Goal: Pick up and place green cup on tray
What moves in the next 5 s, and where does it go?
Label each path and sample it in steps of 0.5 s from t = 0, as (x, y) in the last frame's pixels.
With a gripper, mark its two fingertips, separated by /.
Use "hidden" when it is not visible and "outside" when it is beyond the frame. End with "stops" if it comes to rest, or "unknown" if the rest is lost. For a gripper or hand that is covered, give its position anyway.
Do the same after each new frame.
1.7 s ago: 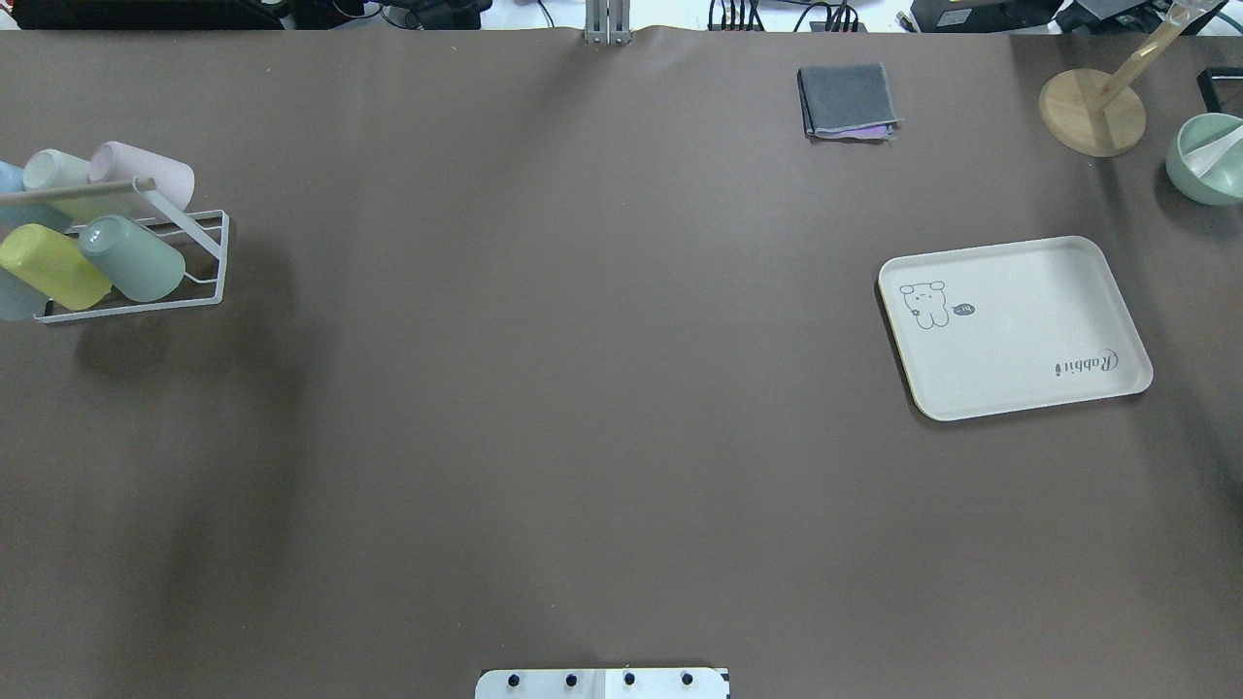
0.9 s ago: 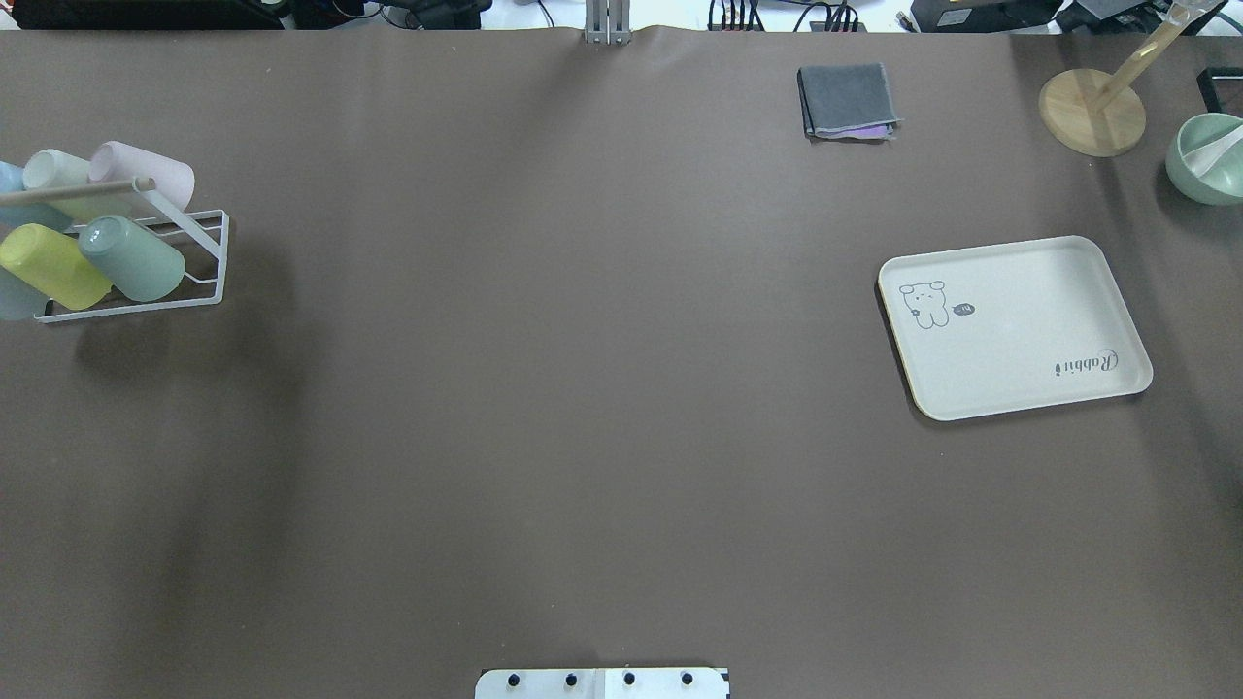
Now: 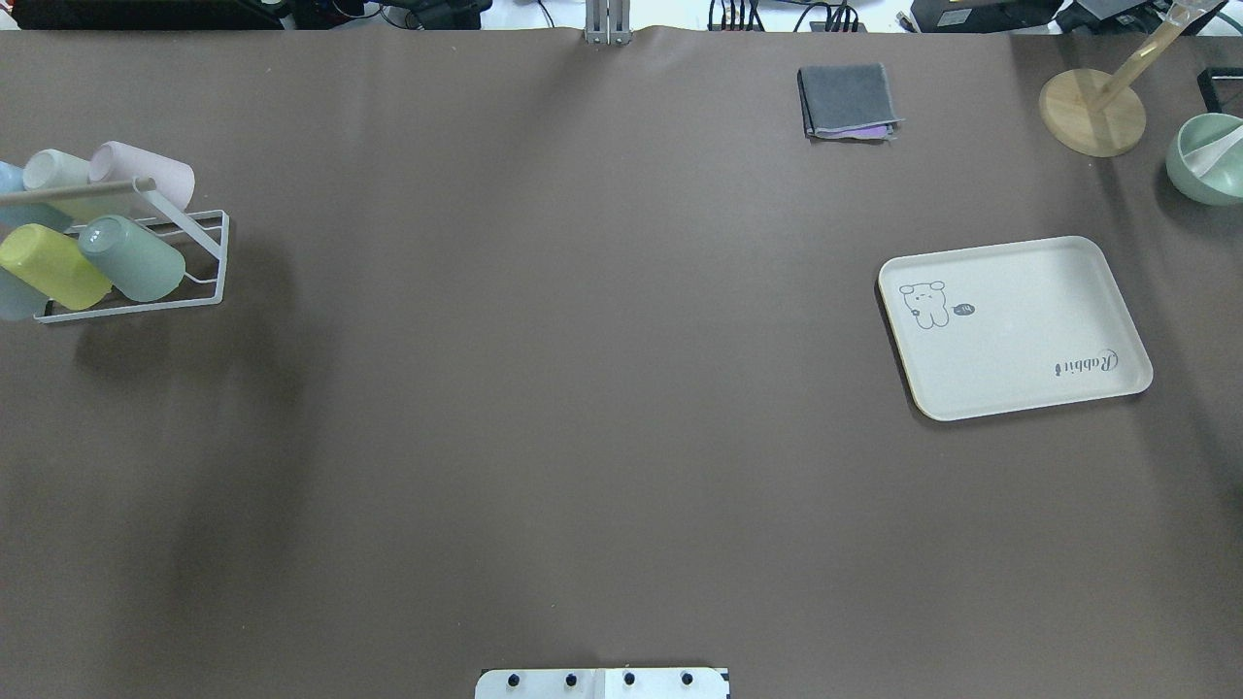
robot's left gripper: outside outside outside outside outside outside outside outside outside/(4, 218) (70, 138)/(62, 232) (112, 188)/(81, 268)
robot's right gripper: outside outside outside outside outside outside outside outside (1204, 296)/outside (1138, 304)/(1200, 301) (1111, 320)/(1165, 314)

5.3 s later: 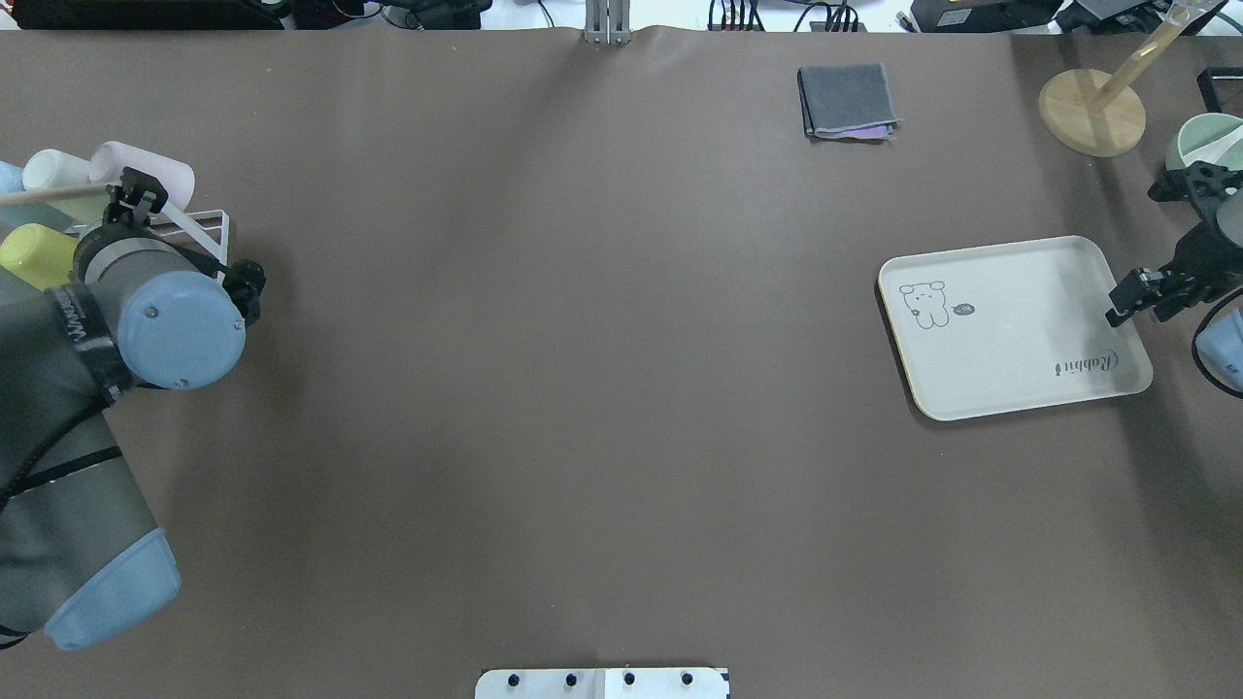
green cup: hidden (132, 258) (132, 258) (132, 258) (132, 258) (131, 257) (130, 256) (128, 254) (126, 249) (122, 243) (98, 230)
white rabbit tray: (1014, 328) (1005, 325) (971, 317) (791, 344) (653, 375) (622, 418) (590, 460) (592, 437) stops
robot's left gripper: (120, 207)/(75, 280) (140, 241)/(85, 304) (162, 246)/(105, 305) (169, 245)/(112, 301) (177, 248)/(121, 301) (176, 244)/(122, 297) (172, 239)/(119, 290) (168, 235)/(117, 285) (162, 238)/(123, 276) (160, 229)/(122, 268) (143, 221)/(104, 261)
robot's right gripper: (1113, 324)/(1149, 320) (1117, 323)/(1121, 322) (1078, 303)/(1081, 303) (928, 331)/(931, 332) (769, 395)/(773, 396) (722, 444)/(725, 444) (719, 451)/(723, 451) (721, 441)/(725, 441) (722, 439)/(727, 439) (729, 405)/(782, 412) (936, 313)/(1013, 310)

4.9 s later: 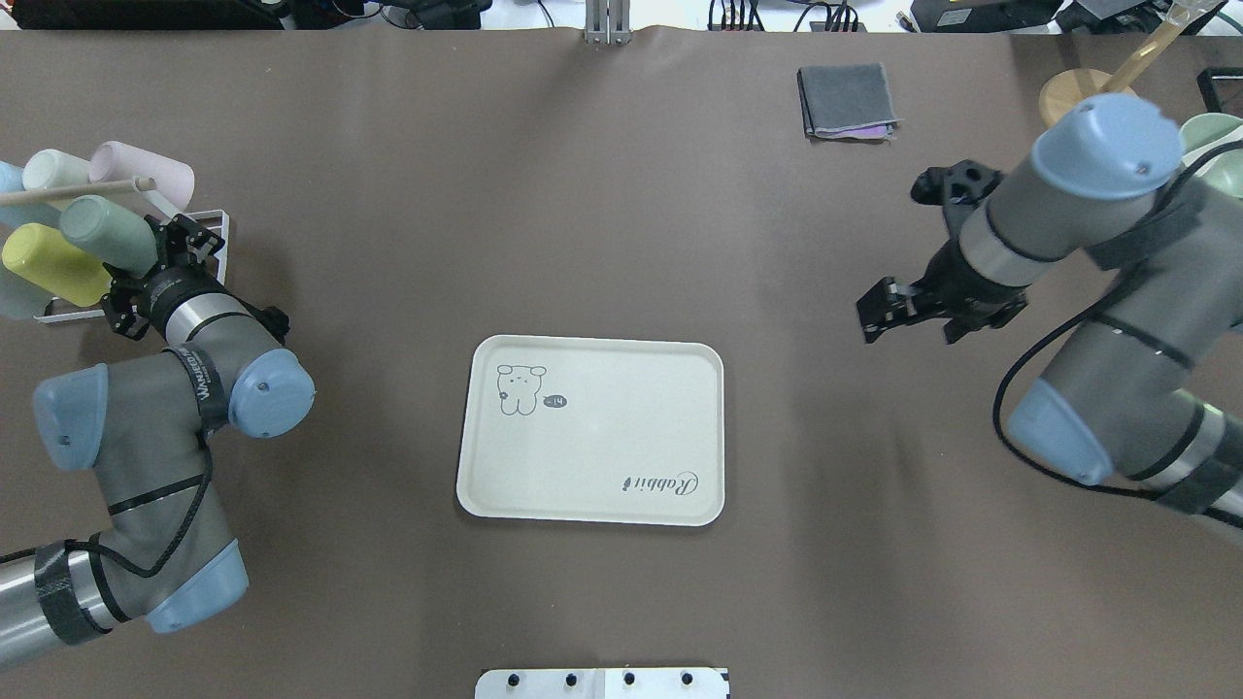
green cup: (111, 235) (68, 212) (39, 161) (104, 123) (201, 104) (250, 107) (357, 152) (472, 210) (537, 266) (602, 322) (611, 350)
robot's left gripper: (152, 223)/(114, 263) (114, 205)/(72, 246) (88, 153)/(46, 200) (165, 114)/(136, 169) (256, 89)/(239, 151) (310, 96)/(300, 159) (383, 125)/(382, 189) (481, 175)/(487, 238) (570, 268)/(585, 331) (613, 301)/(631, 356) (603, 316)/(620, 366)
robot's right gripper: (858, 340)/(931, 342) (1137, 288)/(1220, 283) outside outside outside outside outside outside outside outside outside

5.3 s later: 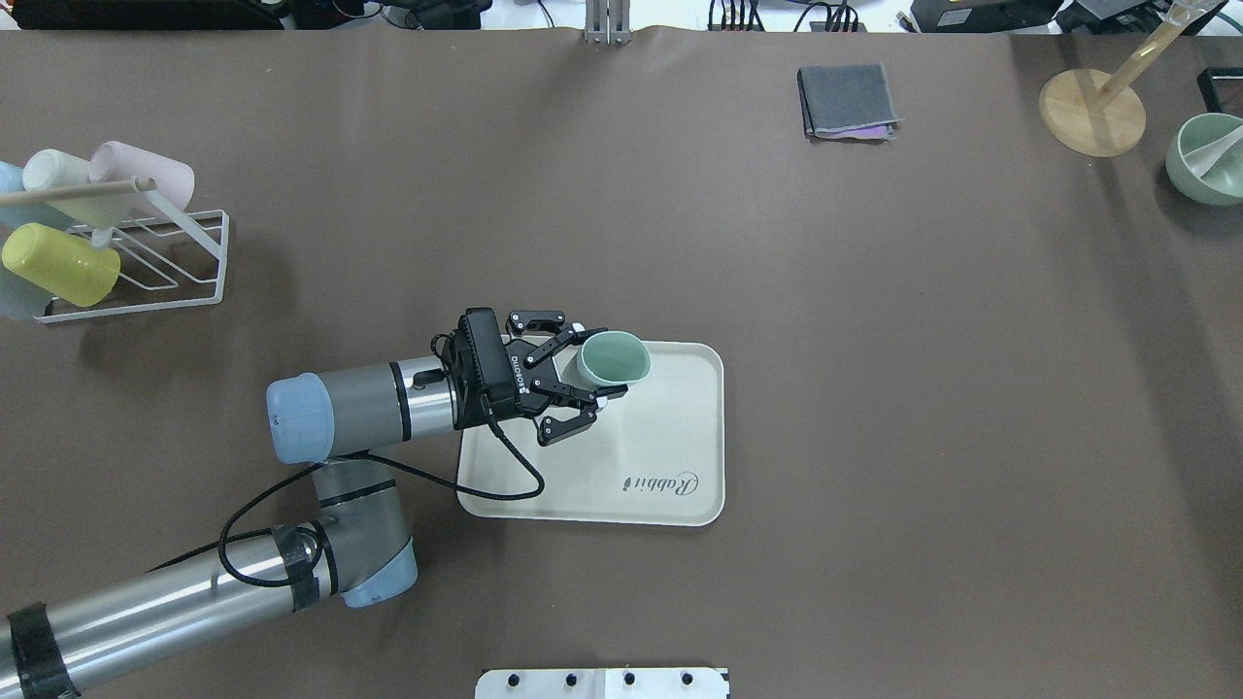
green cup: (610, 363) (619, 393) (615, 397) (591, 402) (559, 407) stops
robot's left gripper: (609, 336)/(625, 386) (619, 368)/(635, 418) (613, 376)/(628, 425) (577, 370)/(598, 438) (565, 367)/(586, 437) (562, 368)/(583, 440) (591, 356)/(616, 432) (594, 314)/(626, 390) (546, 242)/(585, 316) (465, 164)/(503, 244) (422, 123)/(457, 205)

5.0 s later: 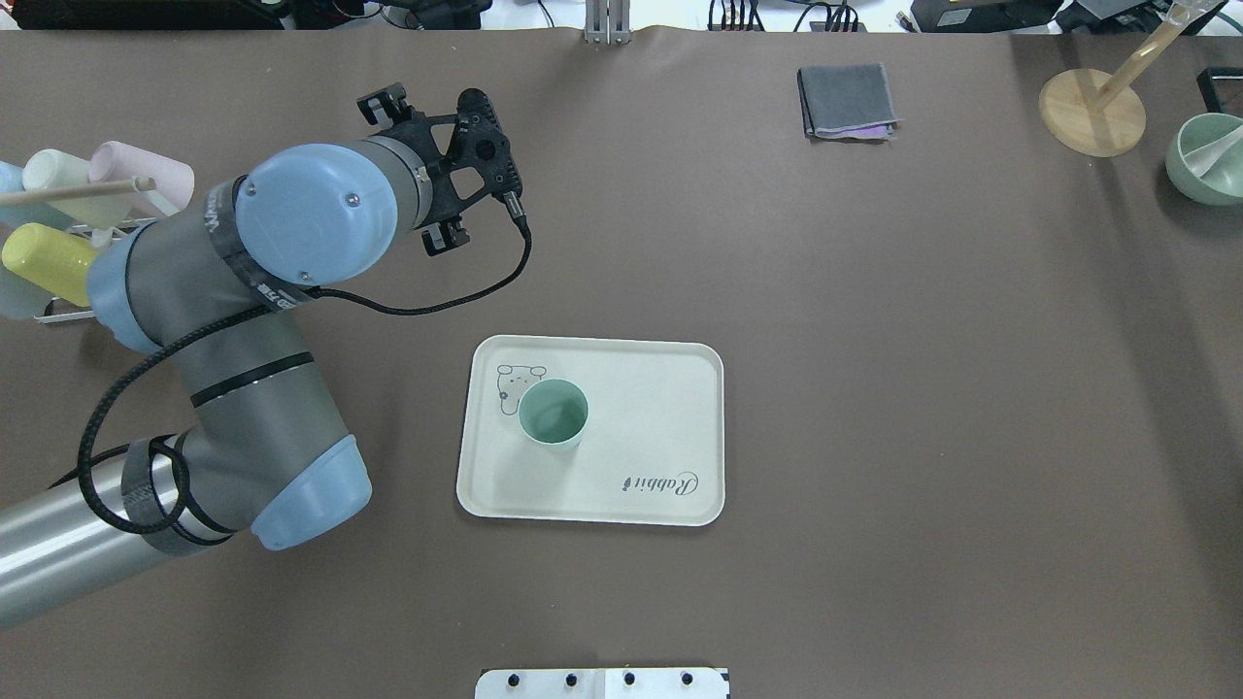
robot's left gripper: (422, 123)/(457, 205) (377, 114)/(413, 195) (251, 68)/(296, 143) (74, 79)/(120, 133) outside outside outside outside outside outside outside

